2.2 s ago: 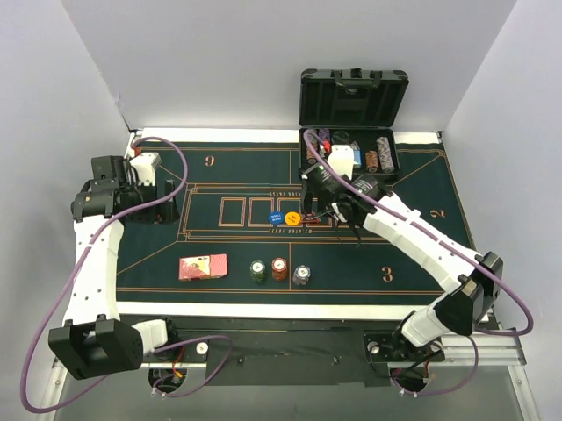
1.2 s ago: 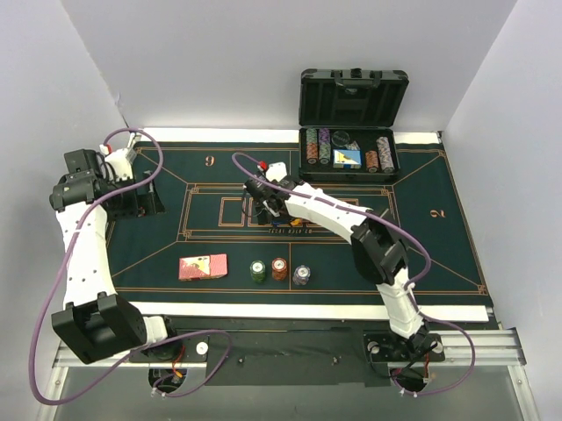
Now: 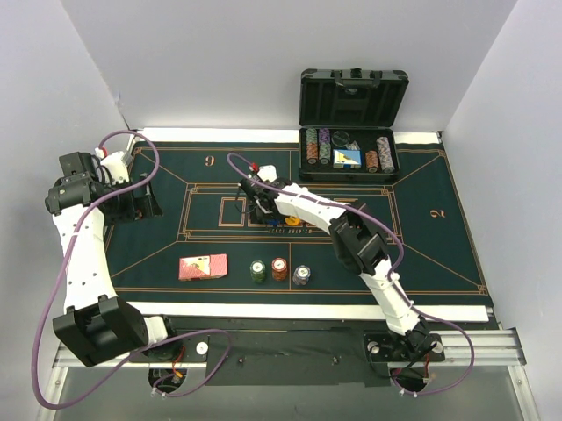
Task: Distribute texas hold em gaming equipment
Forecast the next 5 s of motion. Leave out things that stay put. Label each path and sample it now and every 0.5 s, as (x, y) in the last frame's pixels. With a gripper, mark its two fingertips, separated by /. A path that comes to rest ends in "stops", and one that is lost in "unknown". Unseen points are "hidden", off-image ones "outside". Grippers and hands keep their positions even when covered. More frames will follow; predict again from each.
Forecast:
blue small blind button: (273, 219) hidden (259, 218) (259, 218) (255, 218) hidden hidden (217, 221) (217, 221) (216, 221) (211, 220)
left gripper: (139, 218)/(161, 215) (139, 219)/(161, 215) (139, 221)/(161, 217) (140, 221)/(162, 218) (140, 221)/(162, 218) (141, 222)/(163, 219) (168, 220)/(190, 221) (201, 214)/(222, 221) (205, 212)/(225, 219) (205, 216)/(224, 223) (203, 215)/(219, 222)
right gripper: (255, 222)/(254, 205) (239, 236)/(235, 219) (240, 227)/(238, 210) (247, 219)/(246, 202) (243, 219)/(241, 203) (217, 231)/(215, 212) (240, 223)/(241, 204) (293, 208)/(298, 189) (302, 218)/(306, 198) stops

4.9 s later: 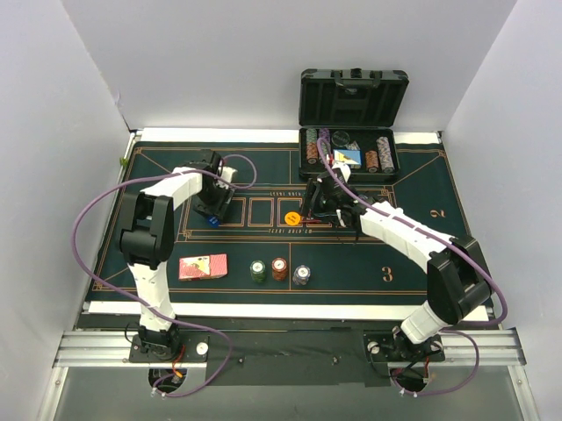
blue small blind button: (213, 219) (197, 225) (181, 231) (174, 233) stops
orange big blind button: (292, 218) (292, 218) (292, 218) (292, 218) hidden hidden hidden (258, 188) stops
red and black triangular marker: (311, 217) (311, 217) (311, 217) (311, 217) hidden (314, 217) (314, 217) (314, 217) (314, 217) (315, 217) (321, 225)
left gripper: (205, 215)/(220, 222) (189, 220)/(206, 224) (172, 224)/(192, 226) (164, 214)/(184, 216) (161, 206)/(182, 208) (158, 207)/(179, 209) (154, 208)/(175, 208) (151, 208)/(171, 208) (147, 208)/(168, 207) stops
right gripper: (302, 216)/(306, 196) (293, 215)/(296, 196) (283, 214)/(285, 196) (279, 218)/(279, 201) (283, 222)/(283, 207) (284, 217)/(282, 202) (273, 203)/(273, 189) (260, 187)/(262, 172) (275, 197)/(275, 180) (303, 210)/(300, 193) (316, 226)/(311, 211)

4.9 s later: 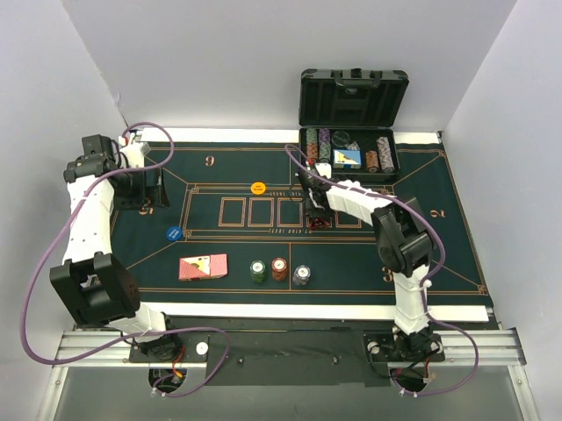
red and black triangular marker: (318, 222) (341, 250) (348, 265) stops
left gripper: (146, 208)/(168, 206) (145, 210)/(167, 210) (156, 219)/(176, 220) (218, 253)/(236, 257) (241, 267)/(257, 272) (248, 274)/(264, 277) (245, 265)/(260, 268) (236, 250)/(250, 253) (192, 232)/(206, 237) (183, 237)/(197, 242) (201, 246)/(216, 250)
right gripper: (313, 223)/(308, 208) (339, 245)/(330, 230) (344, 252)/(333, 236) (349, 241)/(353, 223) (351, 238)/(360, 219) (353, 240)/(361, 220) (354, 241)/(362, 221) (355, 243)/(364, 223) stops

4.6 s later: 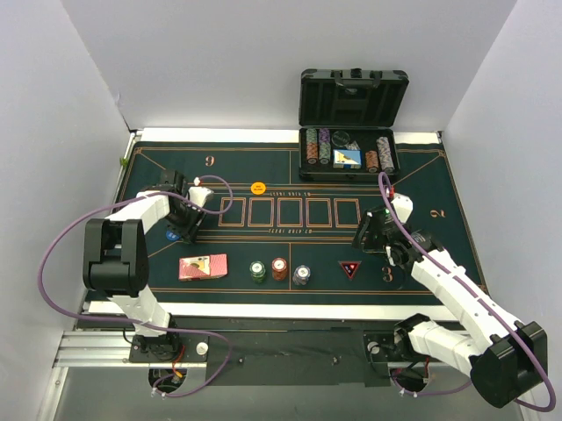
left gripper: (181, 238)/(195, 243) (208, 249)/(223, 253) (235, 261)/(252, 263) (243, 272)/(262, 274) (246, 279)/(265, 280) (248, 277)/(266, 279) (249, 274)/(265, 278) (244, 252)/(259, 256) (239, 217)/(253, 222) (237, 206)/(250, 212) (234, 206)/(248, 212)

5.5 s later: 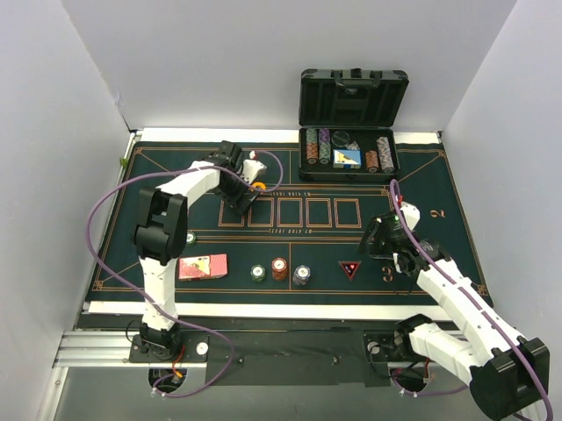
left gripper: (231, 206)/(246, 213) (235, 254)/(253, 260) (242, 276)/(261, 279) (248, 278)/(266, 280) (249, 277)/(265, 280) (249, 276)/(264, 279) (257, 257)/(272, 260) (272, 222)/(286, 225) (303, 225)/(316, 227) (329, 239)/(342, 242) (332, 250)/(347, 252)
right gripper: (359, 252)/(369, 232) (359, 252)/(369, 232) (359, 251)/(369, 231) (359, 250)/(369, 230) (359, 250)/(369, 230) (359, 250)/(369, 230) (363, 250)/(373, 230) (369, 251)/(379, 231) (381, 251)/(394, 234) (392, 253)/(406, 239) (393, 258)/(409, 243)

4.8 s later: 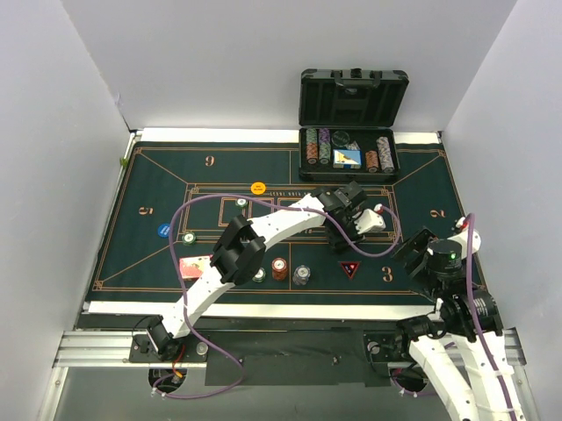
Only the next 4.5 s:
left gripper: (333, 248)/(346, 251) (328, 248)/(346, 250) (292, 241)/(310, 244) (267, 269)/(285, 273) (271, 275)/(289, 278) (271, 271)/(287, 274) (271, 269)/(286, 271) (268, 265)/(283, 268) (246, 247)/(261, 250) (205, 226)/(219, 231)
right gripper: (393, 257)/(409, 242) (392, 261)/(408, 245) (389, 264)/(405, 248) (383, 268)/(399, 251) stops

